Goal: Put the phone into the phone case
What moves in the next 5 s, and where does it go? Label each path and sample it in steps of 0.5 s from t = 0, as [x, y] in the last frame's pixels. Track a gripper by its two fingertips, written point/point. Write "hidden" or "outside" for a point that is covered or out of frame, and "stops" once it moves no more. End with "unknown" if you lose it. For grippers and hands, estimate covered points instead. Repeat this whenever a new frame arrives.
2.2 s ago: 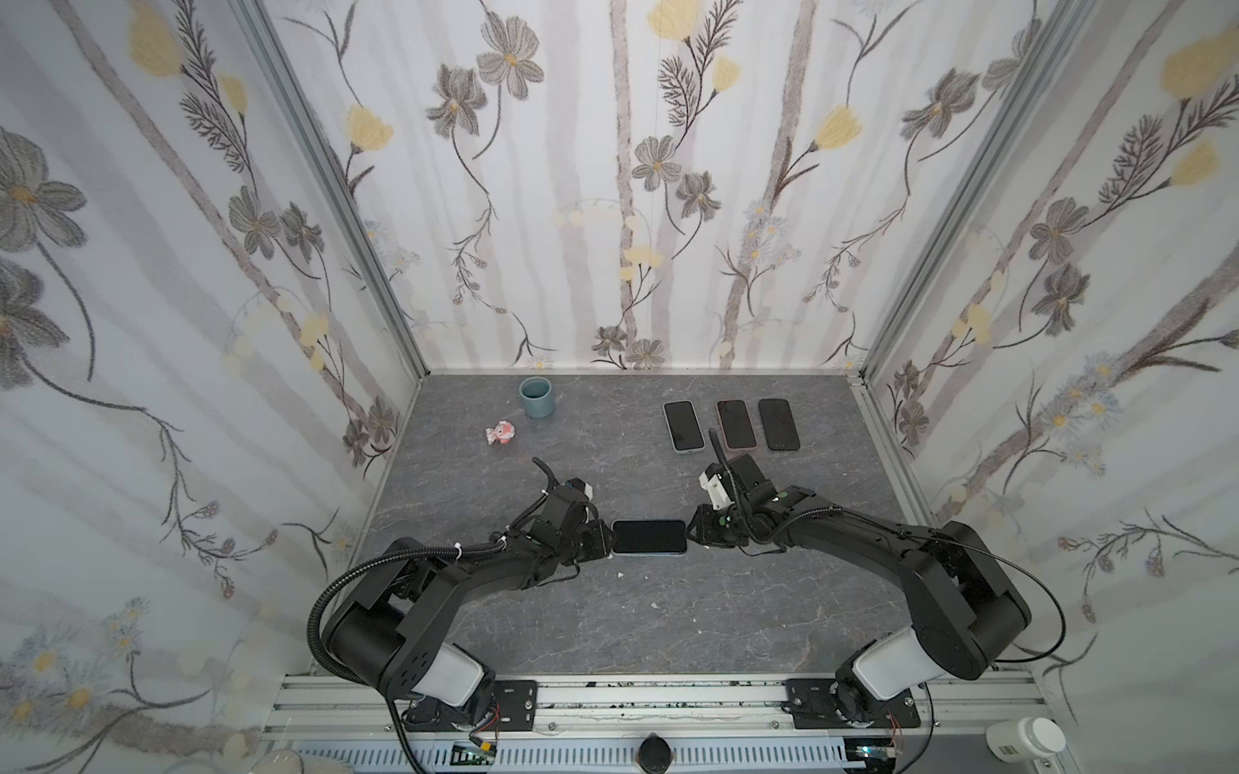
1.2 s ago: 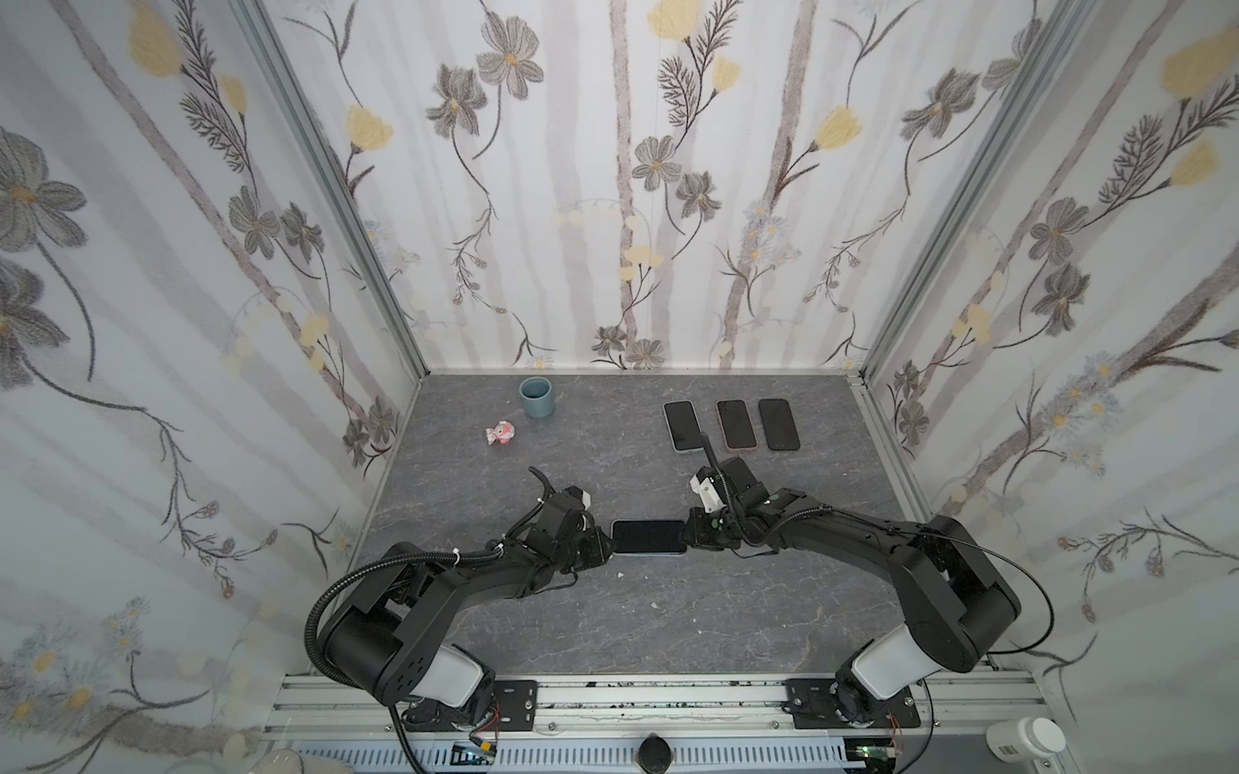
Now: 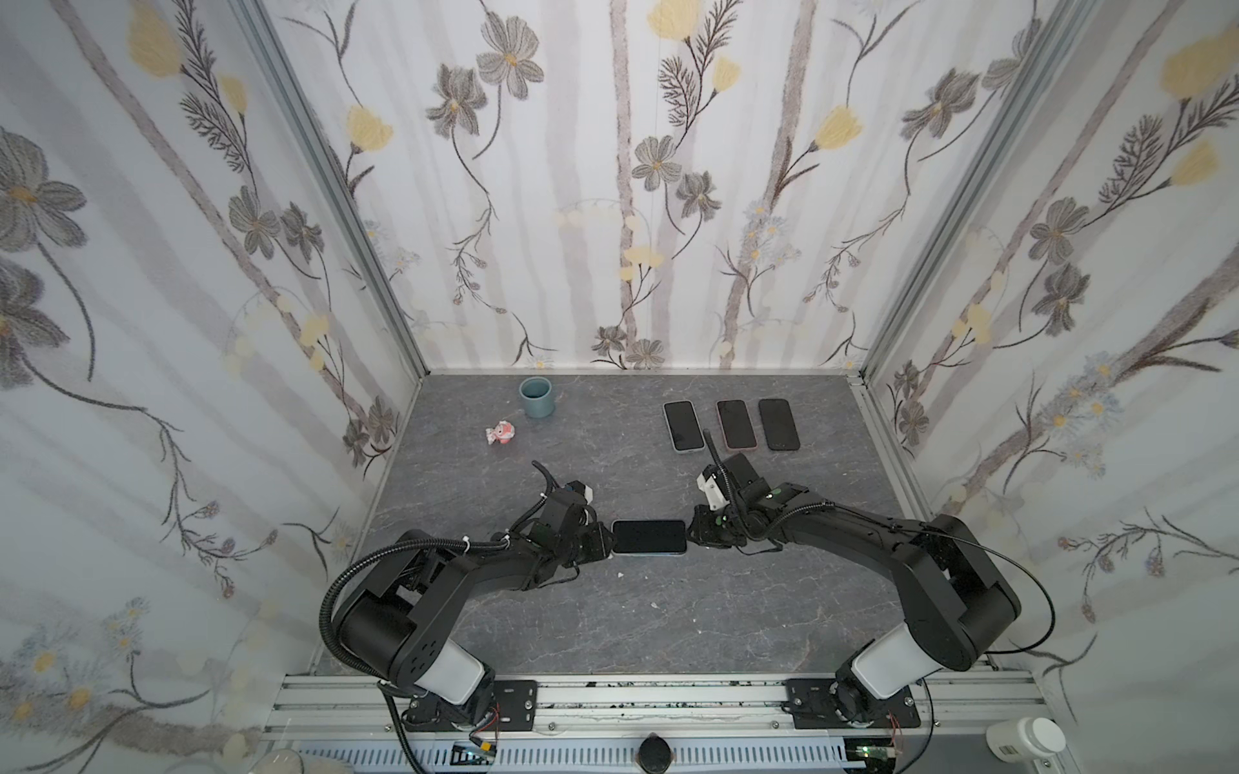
robot's left gripper: [606, 542]/[615, 540] [608, 542]/[616, 540] [609, 542]/[617, 540] [609, 541]/[617, 539] [608, 542]/[615, 539] [606, 545]/[614, 543] [605, 528]/[614, 526] [596, 503]/[606, 501] [597, 516]/[607, 513] [606, 526]/[615, 523] [609, 530]/[617, 527]
robot's right gripper: [687, 536]/[695, 537] [688, 539]/[696, 540] [682, 548]/[686, 549] [683, 553]/[686, 553] [682, 552]/[686, 552] [689, 546]/[697, 547] [681, 529]/[689, 529] [674, 503]/[685, 501] [675, 512]/[683, 511] [679, 521]/[686, 521] [679, 528]/[685, 527]

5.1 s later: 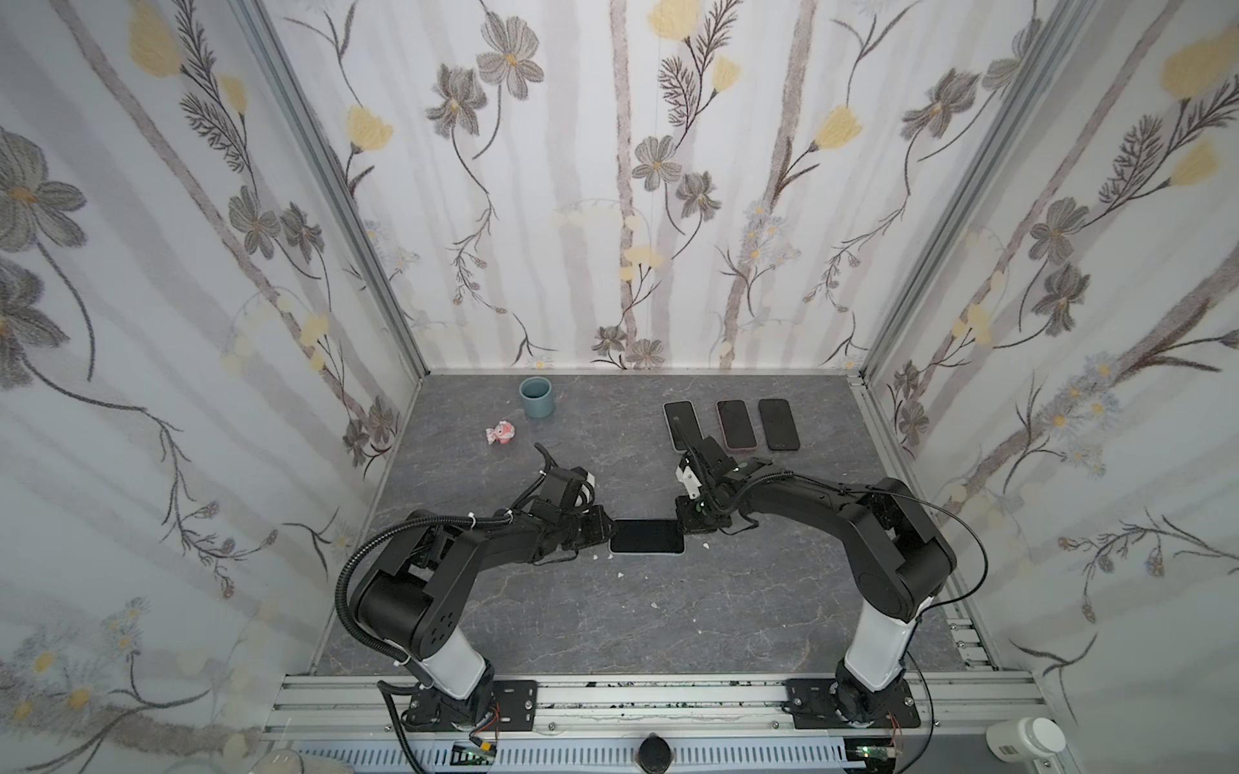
robot's left gripper: [609, 530]/[617, 528] [609, 531]/[617, 529] [609, 532]/[617, 529] [610, 500]/[619, 498] [574, 456]/[594, 458] [564, 486]/[595, 509] [563, 500]/[601, 538] stops
robot's right gripper: [680, 528]/[684, 528] [681, 533]/[685, 532] [681, 530]/[685, 529] [667, 491]/[675, 488] [649, 455]/[666, 439] [643, 513]/[656, 468] [639, 535]/[644, 486] [648, 548]/[645, 500] [647, 558]/[642, 513] stops

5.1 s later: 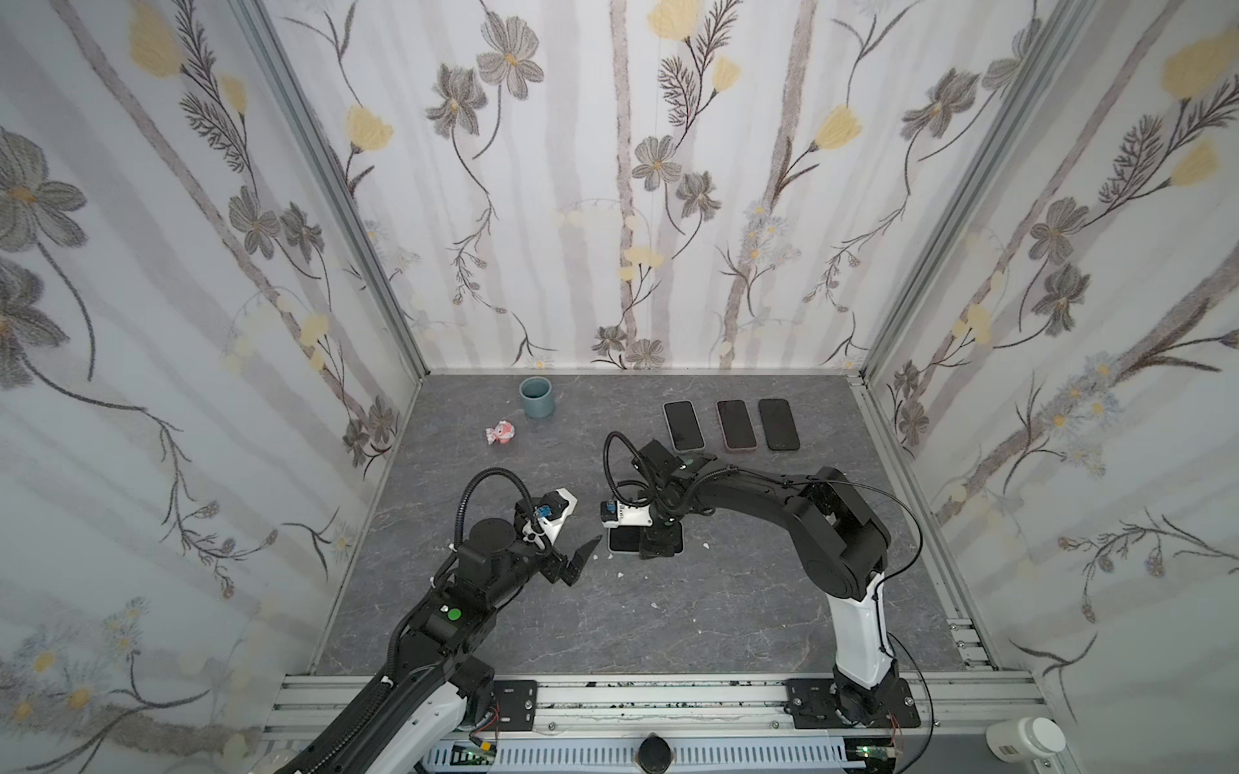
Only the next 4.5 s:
black phone: [647, 536] [645, 534] [636, 482] [629, 445] stops
pale blue phone case: [647, 536] [645, 536] [636, 483] [629, 445] stops
robot's left gripper: [560, 501]/[600, 537] [559, 501]/[599, 536] [549, 493]/[593, 525] [536, 484]/[584, 510] [515, 455]/[569, 468] [469, 454]/[523, 443] [461, 488]/[511, 478] [463, 489]/[512, 482] [450, 476]/[498, 461] unknown
robot's right gripper: [645, 558]/[642, 519] [643, 551]/[643, 518] [615, 480]/[637, 459] [613, 445]/[646, 432] [616, 400]/[658, 387] [762, 389]/[818, 387] [815, 502]/[867, 510] [785, 483]/[832, 479] [802, 468]/[851, 473] unknown

